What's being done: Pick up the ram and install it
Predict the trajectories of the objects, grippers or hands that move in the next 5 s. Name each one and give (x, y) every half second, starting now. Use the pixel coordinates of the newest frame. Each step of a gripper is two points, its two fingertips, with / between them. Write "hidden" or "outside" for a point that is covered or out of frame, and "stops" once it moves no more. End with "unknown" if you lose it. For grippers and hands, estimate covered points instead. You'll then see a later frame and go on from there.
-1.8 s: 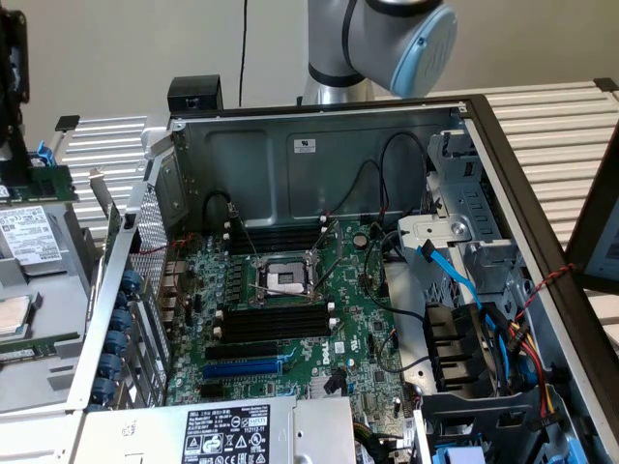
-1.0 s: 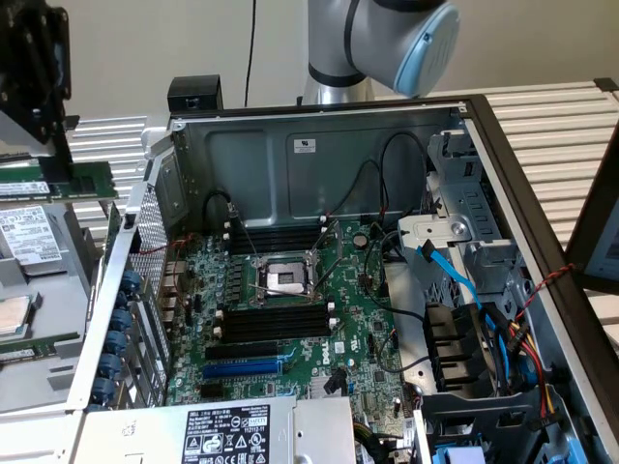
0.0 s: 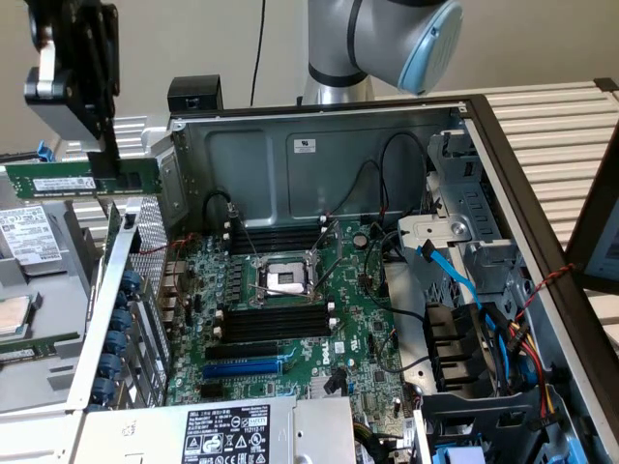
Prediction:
green RAM stick: (85, 179) (102, 176) (118, 174) (133, 172) (149, 170) (171, 169) (197, 169) (225, 171) (249, 173) (263, 174) (269, 174)
black robot gripper: (105, 178)/(108, 173) (122, 176)/(125, 171) (138, 174)/(141, 170) (152, 173)/(155, 168) (169, 172)/(172, 167) (193, 171)/(195, 166) (221, 171)/(222, 166) (247, 173)/(249, 168) (272, 174)/(273, 169) (287, 175)/(288, 170) (293, 175)/(294, 170)

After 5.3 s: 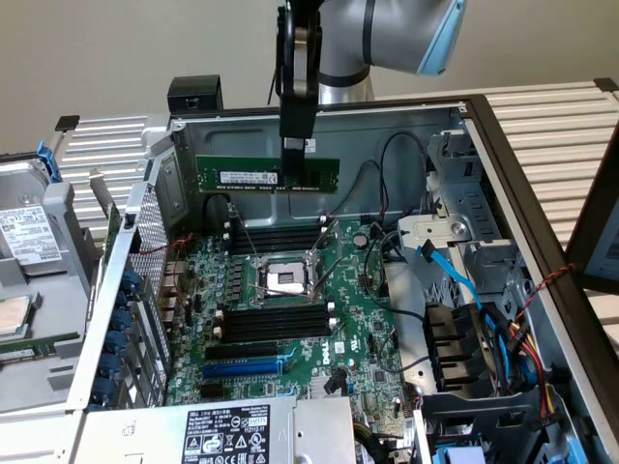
green RAM stick: (269, 174) (266, 174) (266, 175) (269, 176) (270, 187) (271, 197) (272, 208) (273, 218) (274, 227) (276, 235) (277, 244)
black robot gripper: (293, 175)/(294, 170) (290, 175)/(291, 170) (289, 175)/(290, 170) (290, 175)/(290, 170) (291, 186)/(291, 181) (292, 196)/(292, 191) (293, 207)/(293, 202) (294, 217)/(294, 212) (295, 226)/(295, 221) (296, 234)/(296, 230) (297, 243)/(297, 238)

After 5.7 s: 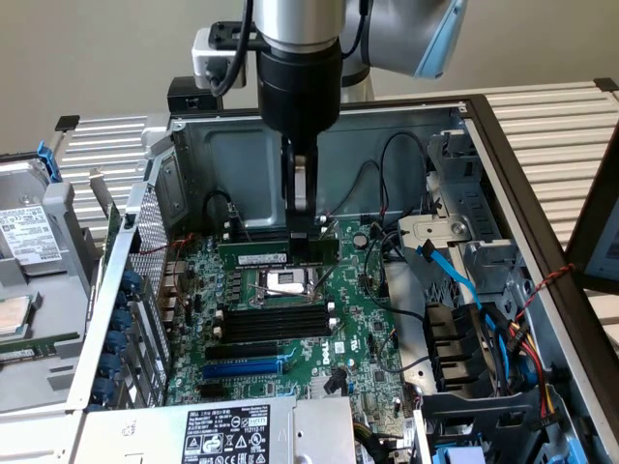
green RAM stick: (280, 255) (280, 262) (280, 270) (271, 293) (276, 311) stops
black robot gripper: (299, 254)/(299, 249) (299, 262)/(299, 257) (298, 270)/(298, 265) (290, 292)/(290, 288) (294, 310)/(294, 305) stops

